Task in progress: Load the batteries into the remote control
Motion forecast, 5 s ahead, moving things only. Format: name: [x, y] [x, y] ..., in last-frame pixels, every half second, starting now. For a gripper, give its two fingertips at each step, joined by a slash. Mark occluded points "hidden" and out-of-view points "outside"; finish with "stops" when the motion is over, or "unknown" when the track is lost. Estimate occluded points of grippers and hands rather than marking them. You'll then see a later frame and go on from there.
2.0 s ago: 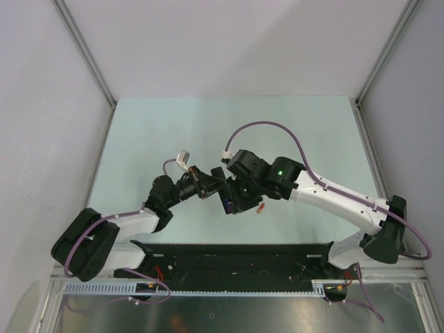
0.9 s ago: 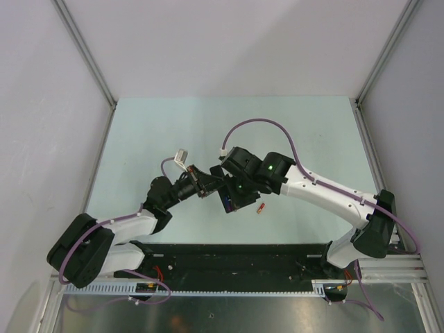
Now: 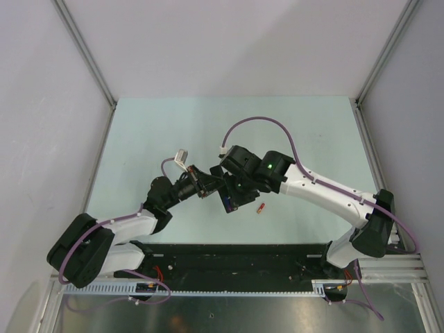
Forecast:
black remote control: [222, 189] [223, 189] [223, 189] [223, 190] [218, 195] [218, 195] [217, 197] [218, 197] [218, 198] [225, 192] [232, 186]
blue and purple battery: [228, 202] [228, 203] [227, 203] [226, 204] [221, 209] [221, 209] [220, 211] [220, 211] [220, 211] [228, 205] [235, 198]
robot's left gripper: [228, 180]/[228, 180] [228, 180]/[228, 180] [228, 181]/[229, 180] [228, 181]/[228, 180] [221, 185]/[221, 185] [221, 186]/[222, 186] [222, 187]/[222, 187] [222, 188]/[222, 188] [222, 188]/[222, 188] [230, 180]/[230, 179] [237, 178]/[237, 177]
robot's right gripper: [234, 205]/[235, 205] [234, 205]/[238, 203] [235, 203]/[240, 202] [258, 192]/[266, 192] [256, 186]/[272, 185] [261, 192]/[270, 192] [263, 196]/[269, 195] [265, 198]/[271, 198] [267, 198]/[267, 198] [266, 181]/[266, 181] [254, 194]/[254, 194]

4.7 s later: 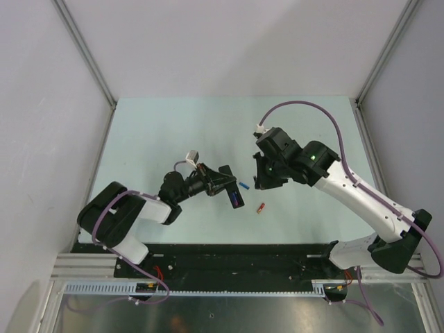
robot's right gripper: [258, 185]/[258, 185] [253, 197]/[253, 197] [246, 204]/[246, 204] [246, 205]/[246, 205] [245, 205]/[245, 205] [245, 203]/[245, 203] [245, 201]/[245, 201] [244, 201]/[247, 200] [244, 200]/[248, 199] [243, 198]/[249, 197] [239, 193]/[248, 191]

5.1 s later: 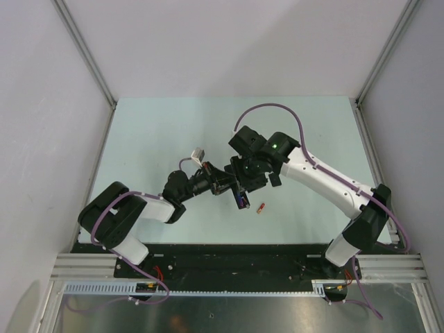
robot's right gripper: [239, 192]/[248, 190] [252, 186]/[260, 184] [246, 200]/[261, 190] [246, 214]/[256, 203] [242, 214]/[250, 203] [242, 213]/[251, 203] [242, 212]/[250, 201] [241, 211]/[250, 202] [241, 211]/[249, 201] [239, 209]/[246, 201] [238, 208]/[244, 201]

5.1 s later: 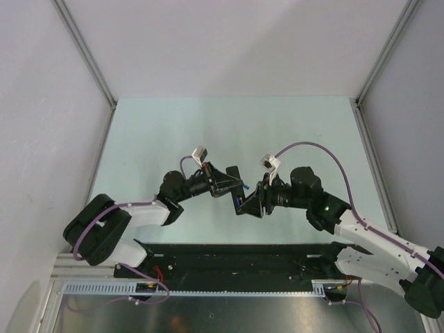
robot's right gripper: [238, 207]/[242, 201] [238, 204]/[241, 201] [238, 205]/[240, 203] [238, 205]/[240, 204] [237, 201]/[240, 199] [235, 202]/[238, 201] [236, 204]/[236, 204] [234, 204]/[237, 202] [234, 208]/[235, 207] [233, 209]/[236, 207] [248, 185]/[259, 183]

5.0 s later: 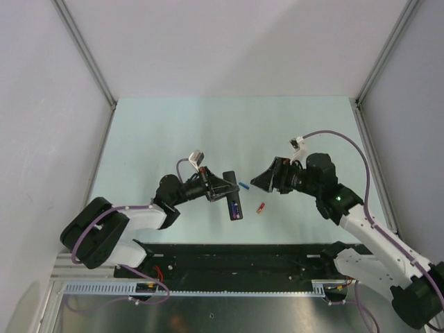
black remote control: [232, 196] [225, 198] [223, 199] [222, 198] [222, 197] [225, 189] [231, 177] [235, 174] [240, 175] stops
blue and purple battery: [233, 211] [226, 214] [224, 214] [223, 212] [223, 212] [227, 204] [234, 190] [236, 186] hidden hidden hidden
dark battery: [237, 211] [230, 213] [227, 213] [226, 212] [226, 211] [230, 203] [237, 189] [240, 185] hidden hidden hidden
black battery cover: hidden hidden [275, 179] [275, 179] [274, 179] [272, 179] [263, 184] [253, 194] [247, 190] stops
robot's left gripper: [239, 186]/[239, 186] [231, 190]/[231, 190] [229, 190]/[229, 190] [227, 189]/[227, 189] [227, 189]/[227, 189] [231, 181]/[231, 181] [235, 168]/[236, 168] [242, 166]/[242, 166] [246, 167]/[246, 166] stops
robot's right gripper: [252, 181]/[264, 181] [268, 188]/[287, 188] [267, 182]/[283, 180] [269, 183]/[282, 181] [271, 182]/[279, 181] [270, 180]/[278, 179] [264, 187]/[273, 186] [251, 197]/[259, 195] [244, 193]/[252, 191] stops

